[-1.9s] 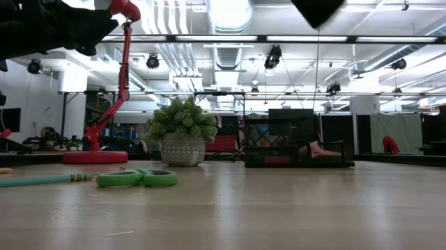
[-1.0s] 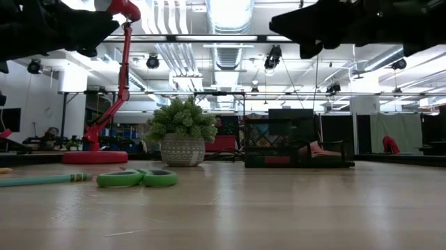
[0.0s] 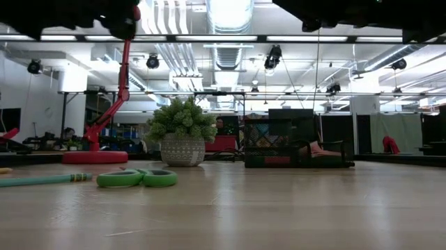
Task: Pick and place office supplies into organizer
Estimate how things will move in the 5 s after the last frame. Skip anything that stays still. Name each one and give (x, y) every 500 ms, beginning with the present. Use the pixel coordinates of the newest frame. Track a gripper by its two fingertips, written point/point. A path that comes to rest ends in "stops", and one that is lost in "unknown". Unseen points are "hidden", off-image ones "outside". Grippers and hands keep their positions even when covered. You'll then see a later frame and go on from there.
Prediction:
green-handled scissors: (137, 177) (137, 177) (137, 177) (135, 177) (133, 178) (133, 178) (155, 153) (184, 121) (213, 90) (265, 28) (259, 36)
robot's left gripper: (140, 8)/outside (169, 61)/(151, 57) (180, 109)/(159, 111) (187, 150)/(164, 158) (186, 169)/(163, 178) (170, 197)/(157, 202) (177, 190)/(177, 190) (202, 129)/(201, 129) (236, 69)/(236, 69) outside (248, 5)/(248, 5)

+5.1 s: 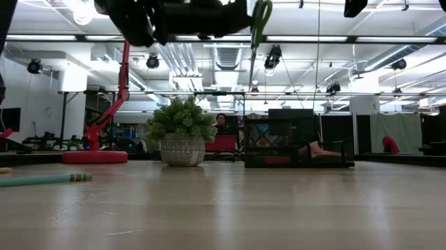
green-handled scissors: (258, 37) (262, 57) (266, 80) (268, 110) (272, 122) (276, 122) (280, 121) stops
robot's left gripper: (246, 13)/(246, 13) (247, 36)/(247, 36) (252, 59)/(252, 59) (256, 83)/(257, 83) (255, 86)/(260, 87) (254, 80)/(266, 82) (265, 61)/(274, 63) (206, 68)/(206, 62) (88, 117)/(93, 111) (29, 160)/(34, 162) (5, 184)/(3, 192)

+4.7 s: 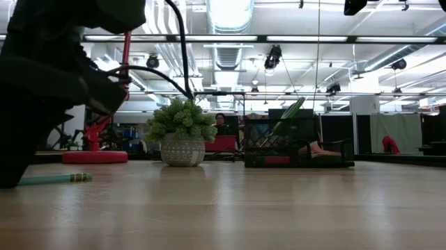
teal pencil: (42, 180) (42, 180) (42, 180) (54, 149) (152, 83) (225, 59) (245, 71) (260, 83) (258, 101) (266, 125) (272, 128)
robot's left gripper: (14, 172)/(17, 178) (5, 187)/(3, 192) (1, 195)/(1, 195) (42, 144)/(42, 144) (174, 72)/(174, 71) (245, 14)/(245, 14) (250, 37)/(250, 37) (255, 70)/(255, 70) (252, 80)/(253, 79) (249, 84)/(253, 83) (233, 67)/(234, 60)

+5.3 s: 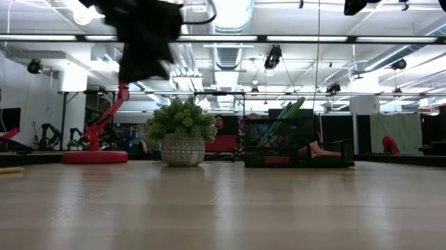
robot's left gripper: (165, 72)/(168, 60) outside outside outside outside outside outside outside (16, 112)/(27, 115) outside outside

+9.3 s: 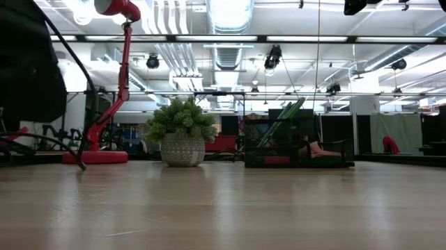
yellow pencil: hidden hidden hidden (2, 174) (4, 174) (22, 158) (66, 129) (134, 100) (231, 71) (254, 74) (259, 85)
robot's left gripper: outside outside outside outside outside outside outside (151, 102)/(151, 102) (239, 79)/(239, 79) (254, 89)/(254, 89) (252, 91)/(252, 91)

